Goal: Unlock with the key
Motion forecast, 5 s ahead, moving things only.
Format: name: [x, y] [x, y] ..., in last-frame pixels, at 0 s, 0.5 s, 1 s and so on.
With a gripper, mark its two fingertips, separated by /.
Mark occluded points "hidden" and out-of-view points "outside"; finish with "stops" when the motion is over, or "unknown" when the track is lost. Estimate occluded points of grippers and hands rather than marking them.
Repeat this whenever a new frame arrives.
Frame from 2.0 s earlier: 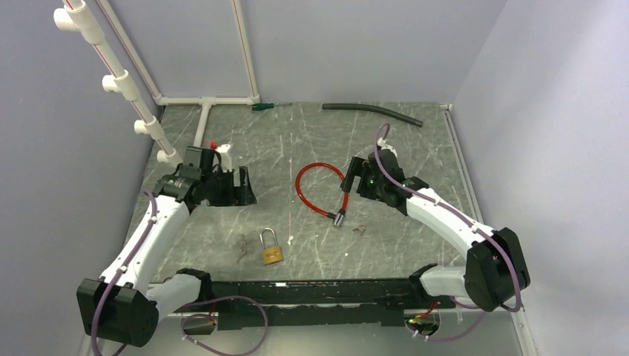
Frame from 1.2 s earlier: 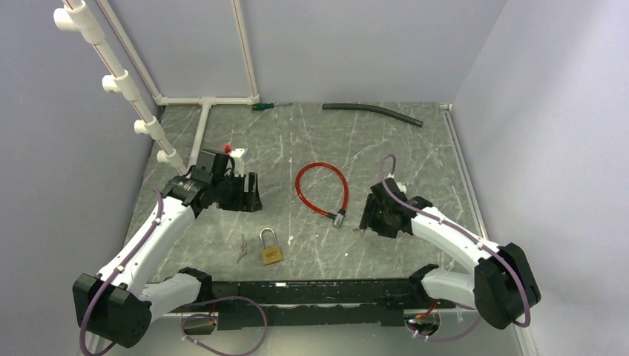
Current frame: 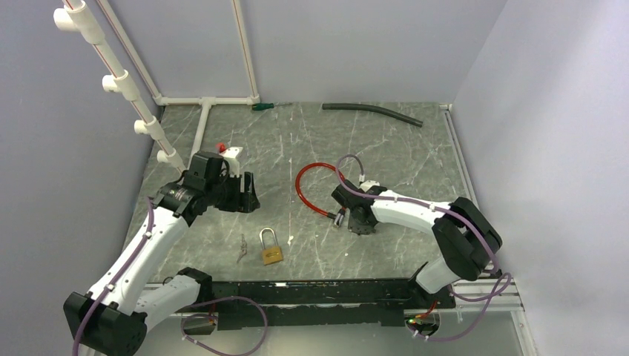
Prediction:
small silver keys: hidden hidden [320, 222] [314, 234] [313, 233] [312, 234] [296, 229] [287, 230] [286, 238] stops
robot's left gripper: [239, 202]/[259, 205] [245, 202]/[262, 205] [293, 200]/[301, 204] [312, 222]/[317, 226] [314, 227]/[316, 229] [318, 227]/[318, 227] [298, 217]/[298, 217] [291, 216]/[291, 216] [284, 227]/[284, 227] [284, 230]/[284, 230] [283, 233]/[283, 233]
robot's right gripper: [360, 231]/[361, 231] [352, 218]/[353, 218] [323, 225]/[324, 224] [318, 236]/[318, 236] [317, 233]/[318, 233] [319, 232]/[320, 231] [323, 217]/[347, 199] [343, 196]/[371, 201] [342, 207]/[363, 216] [337, 205]/[353, 213] [336, 214]/[348, 219]

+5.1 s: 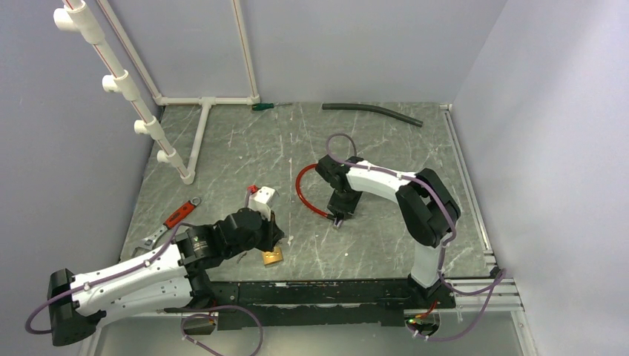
small silver keys: [283, 241] [281, 239] [296, 214] [316, 202] [323, 197] [329, 193] stops
red cable lock: [322, 193] [323, 192] [327, 162] [332, 155] [335, 150] [338, 145] stops
robot's left gripper: [283, 233]/[283, 233] [280, 234]/[280, 234] [293, 211]/[293, 211] [316, 198]/[316, 198] [325, 194]/[325, 194] [326, 192]/[326, 192] stops
robot's right gripper: [338, 215]/[346, 218] [342, 212]/[346, 214] [345, 182]/[348, 185] [347, 178]/[349, 182] [348, 173]/[350, 178] stops

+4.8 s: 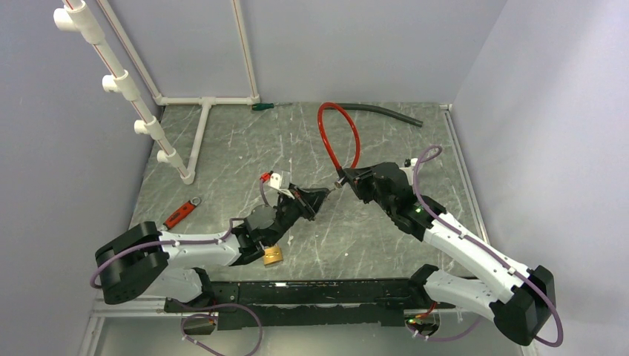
small silver keys: [331, 191] [331, 189] [331, 187] [332, 185] [331, 183] [326, 181] [311, 191] [297, 200] [293, 207] [301, 213] [309, 220]
red cable lock: [339, 145] [340, 143] [340, 142] [342, 140] [342, 138] [340, 139] [341, 150] [336, 183] [333, 201] stops
robot's left gripper: [328, 189]/[328, 189] [327, 187]/[327, 187] [329, 187]/[329, 187] [329, 184]/[329, 184] [327, 181]/[327, 181] [322, 177]/[322, 177] [310, 188]/[310, 188] [287, 197]/[287, 197] [290, 202]/[290, 202] [301, 208]/[301, 208] [308, 214]/[308, 214]
robot's right gripper: [347, 171]/[348, 176] [349, 170]/[350, 175] [347, 170]/[349, 175] [347, 169]/[349, 174] [345, 167]/[346, 172] [342, 168]/[343, 172] [347, 177]/[349, 182] [350, 211]/[354, 214] [331, 207]/[357, 212] [312, 222]/[315, 215] [310, 228]/[311, 220]

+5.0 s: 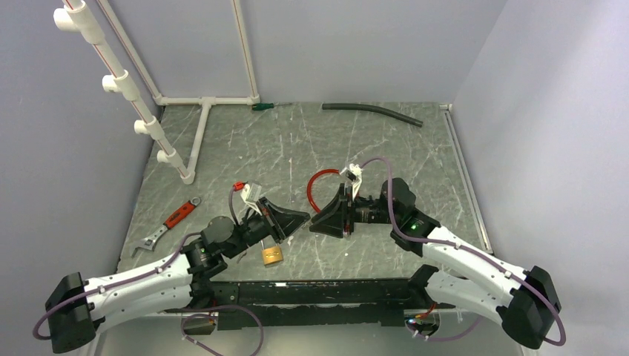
small silver keys: [310, 220] [309, 224] [309, 227] [310, 229] [312, 231] [312, 237] [312, 249] [311, 256] [310, 257] [309, 256] [304, 249]
robot's left gripper: [309, 214]/[309, 214] [308, 216]/[308, 216] [311, 217]/[311, 217] [312, 217]/[312, 217] [304, 215]/[315, 228] [302, 225]/[310, 239] [310, 240]/[312, 250] [311, 243]/[312, 254] [314, 250]/[314, 252] [310, 251]/[310, 251] [306, 248]/[306, 248]
robot's right gripper: [310, 228]/[311, 220] [312, 229]/[313, 221] [311, 229]/[312, 227] [311, 229]/[311, 229] [310, 220]/[310, 220] [315, 239]/[315, 239] [315, 253]/[315, 253] [314, 254]/[315, 253] [314, 254]/[314, 254] [311, 255]/[313, 251] [316, 258]/[317, 252]

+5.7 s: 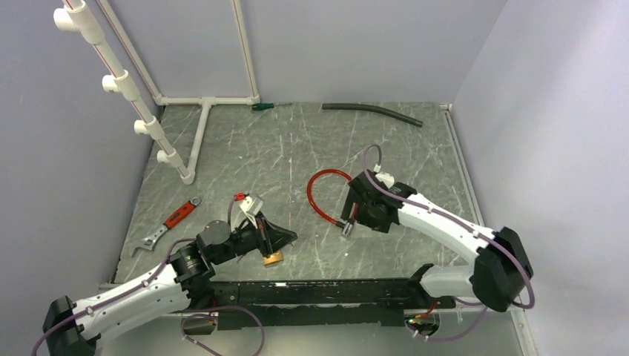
small silver keys: [297, 239] [294, 242] [294, 244] [297, 239] [304, 231] [310, 224] [316, 218] [316, 217] [317, 213] [322, 204] [324, 201]
red cable lock: [333, 201] [333, 201] [333, 200] [335, 193] [334, 188] [330, 186] [326, 183] [324, 181] [328, 176] [349, 173] [371, 176]
robot's left gripper: [296, 234]/[296, 234] [293, 237]/[293, 237] [292, 241]/[292, 241] [293, 239]/[293, 239] [302, 221]/[302, 221] [310, 217]/[310, 217] [313, 216]/[313, 216] [314, 217]/[314, 217] [311, 212]/[311, 212] [320, 203]/[320, 203] [321, 201]/[321, 201]
robot's right gripper: [346, 218]/[372, 227] [350, 219]/[370, 230] [348, 219]/[359, 226] [352, 220]/[355, 222] [343, 205]/[346, 208] [336, 206]/[338, 210] [334, 205]/[336, 208] [333, 203]/[335, 207] [332, 199]/[333, 203] [348, 198]/[349, 202] [369, 211]/[370, 215]

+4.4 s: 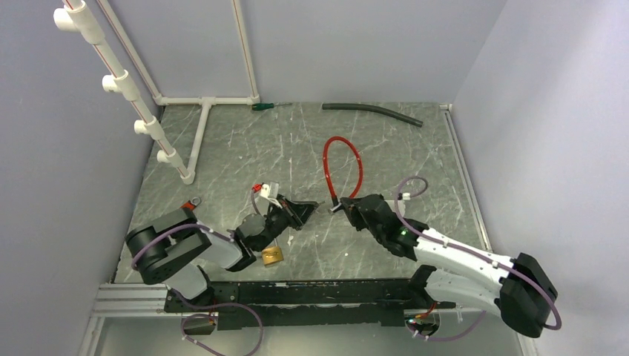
small silver keys: [320, 205] [328, 200] [306, 209] [290, 213] [293, 216] [296, 218] [303, 222] [307, 224] stops
red cable lock: [343, 174] [372, 170] [366, 198] [361, 202] [357, 201] [353, 200] [348, 200] [345, 198] [343, 197] stops
robot's left gripper: [317, 203]/[317, 203] [325, 198]/[325, 198] [304, 206]/[304, 206] [287, 210]/[287, 210] [279, 213]/[279, 213] [284, 217]/[284, 217] [303, 220]/[303, 220] stops
robot's right gripper: [343, 200]/[344, 204] [367, 200]/[367, 204] [362, 206]/[371, 227] [331, 198]/[356, 195] [336, 224]/[348, 218] [340, 224]/[341, 223] [325, 212]/[326, 212] [323, 207]/[324, 207] stops

